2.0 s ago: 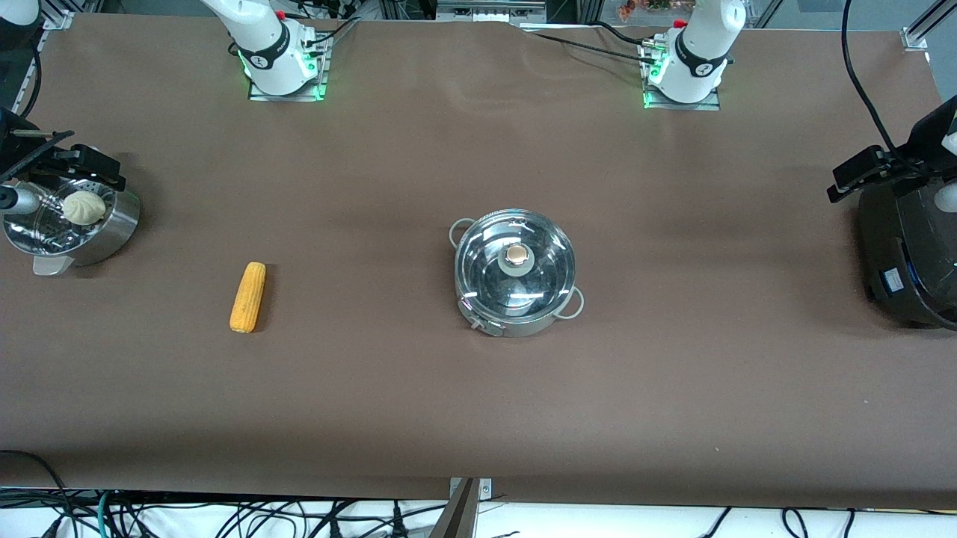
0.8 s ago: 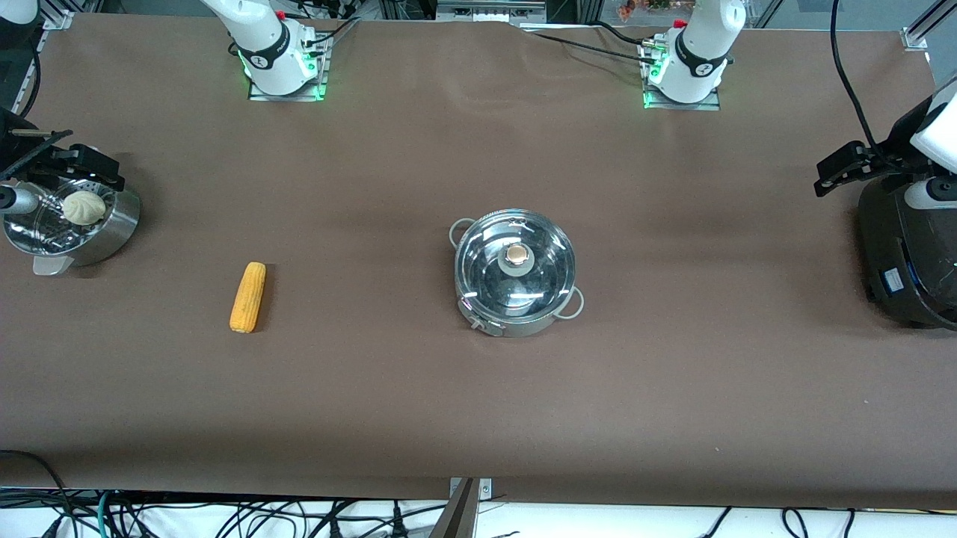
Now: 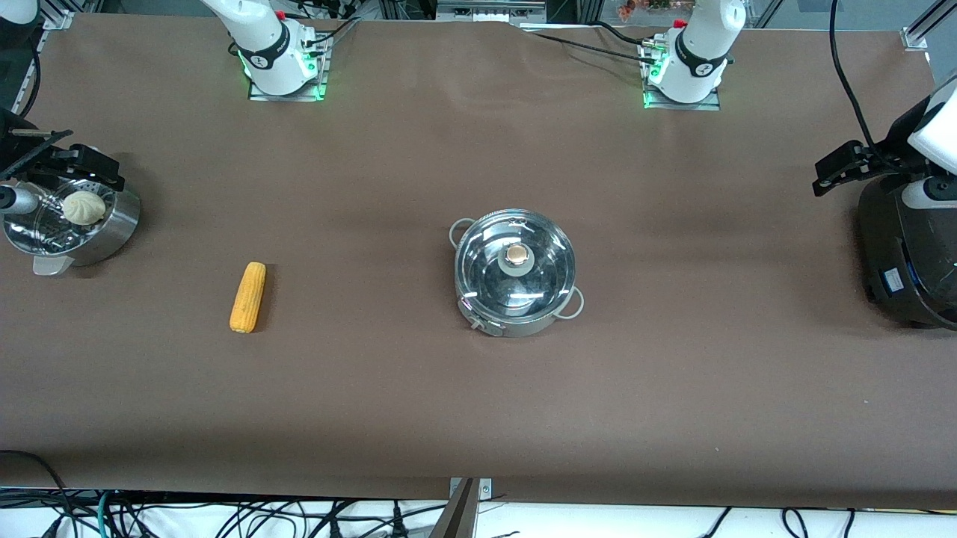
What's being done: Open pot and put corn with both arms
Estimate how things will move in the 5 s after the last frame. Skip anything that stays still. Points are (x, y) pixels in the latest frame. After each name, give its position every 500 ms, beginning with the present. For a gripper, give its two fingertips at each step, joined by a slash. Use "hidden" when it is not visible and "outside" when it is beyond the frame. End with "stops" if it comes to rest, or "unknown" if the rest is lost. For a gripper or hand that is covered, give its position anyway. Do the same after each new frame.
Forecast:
robot's left gripper: (818, 189)/(880, 188) (818, 189)/(880, 188) (818, 189)/(880, 188) (773, 187)/(835, 191) (668, 192)/(725, 208) (554, 231)/(606, 242) (510, 246)/(558, 254) (487, 245)/(532, 255) (494, 250)/(539, 261) stops
robot's right gripper: (59, 185)/(119, 186) (58, 185)/(117, 187) (66, 197)/(124, 199) (89, 228)/(144, 229) (122, 262)/(171, 263) (184, 299)/(225, 302) (213, 300)/(252, 305) (223, 300)/(260, 305) (227, 300)/(263, 306) (227, 299)/(264, 304) (233, 294)/(269, 299)

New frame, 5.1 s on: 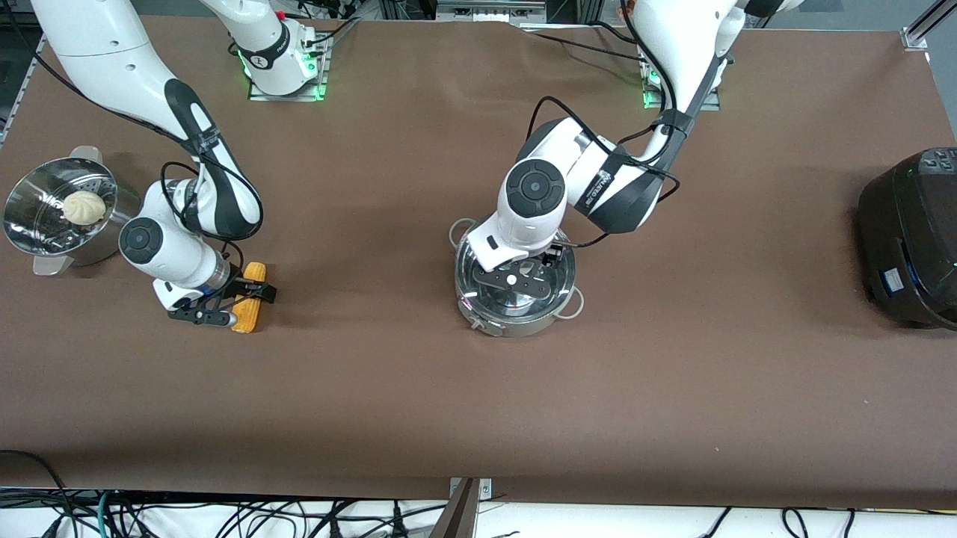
yellow corn cob: (250, 297) (250, 297) (232, 291) (267, 267) (302, 244) (375, 223) (461, 222) (505, 235) (513, 260) (515, 268) (515, 274)
glass pot lid with knob: (516, 265) (516, 265) (519, 264) (599, 245) (679, 225) (757, 224) (777, 255) (758, 282) (735, 288) (721, 288) (711, 288)
robot's left gripper: (498, 251)/(538, 262) (504, 254)/(527, 260) (505, 252)/(529, 259) (549, 205)/(575, 210) (644, 189)/(673, 192) (768, 212)/(798, 217) (767, 260)/(793, 264) (758, 283)/(781, 285) (731, 287)/(753, 290) (711, 283)/(731, 285) (709, 282)/(729, 284)
robot's right gripper: (235, 294)/(269, 299) (246, 296)/(263, 297) (227, 289)/(243, 290) (205, 271)/(220, 271) (256, 248)/(272, 249) (371, 222)/(387, 222) (461, 220)/(477, 221) (504, 231)/(519, 232) (509, 261)/(524, 261) (512, 269)/(527, 269) (509, 278)/(523, 278)

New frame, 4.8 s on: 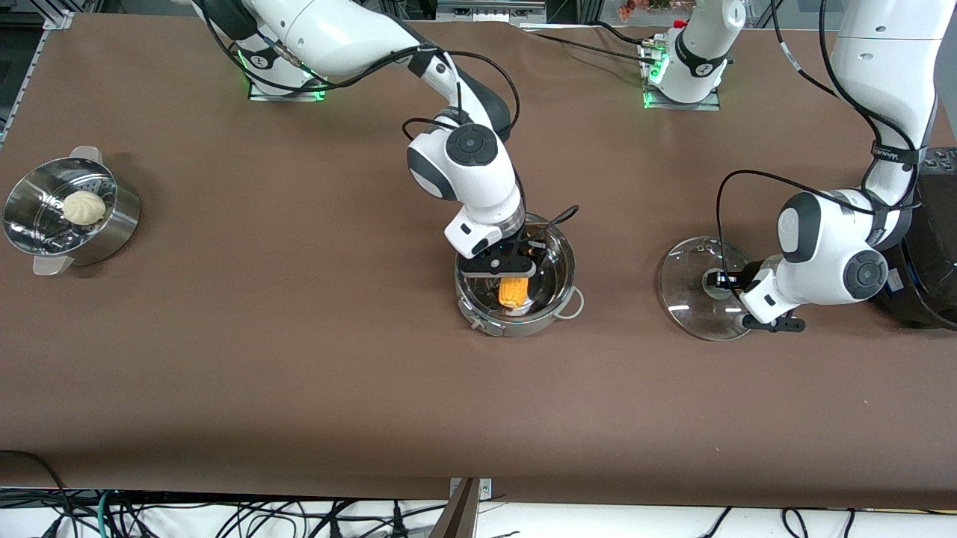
robot's left gripper: (710, 282)/(729, 284) (705, 280)/(728, 282) (711, 284)/(750, 287) (730, 266)/(779, 270) (772, 234)/(830, 237) (808, 212)/(869, 213) (804, 201)/(865, 201) (804, 199)/(864, 199) (801, 187)/(862, 187) stops
robot's right gripper: (511, 273)/(525, 274) (509, 280)/(523, 280) (502, 277)/(533, 277) (494, 272)/(537, 273) (473, 259)/(520, 258) (389, 270)/(441, 269) (266, 276)/(321, 279) (169, 275)/(225, 283) (110, 272)/(165, 279) (10, 243)/(76, 245) (44, 181)/(106, 182)

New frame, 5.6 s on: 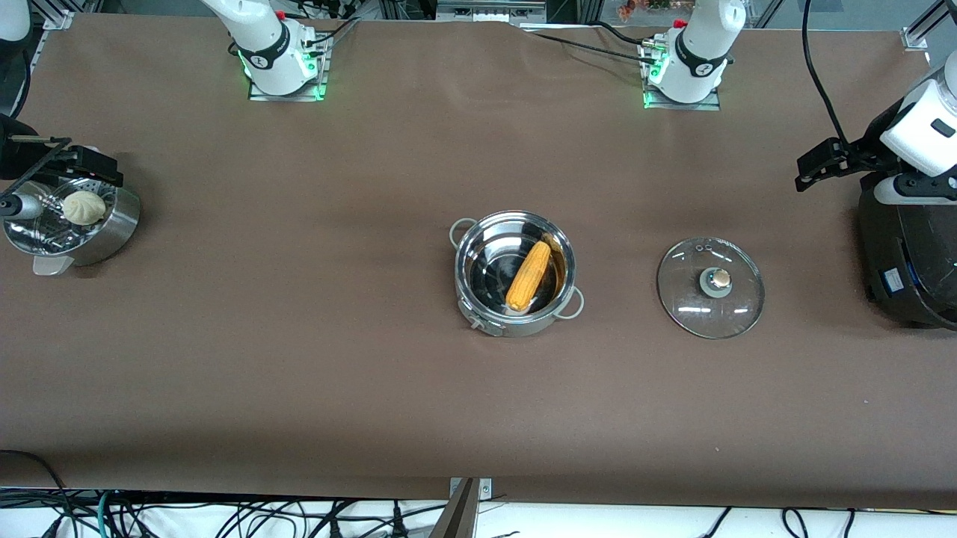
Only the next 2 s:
robot's right gripper: (59, 181)/(118, 181) (54, 199)/(115, 199) (56, 199)/(115, 200) (63, 207)/(122, 207) unknown

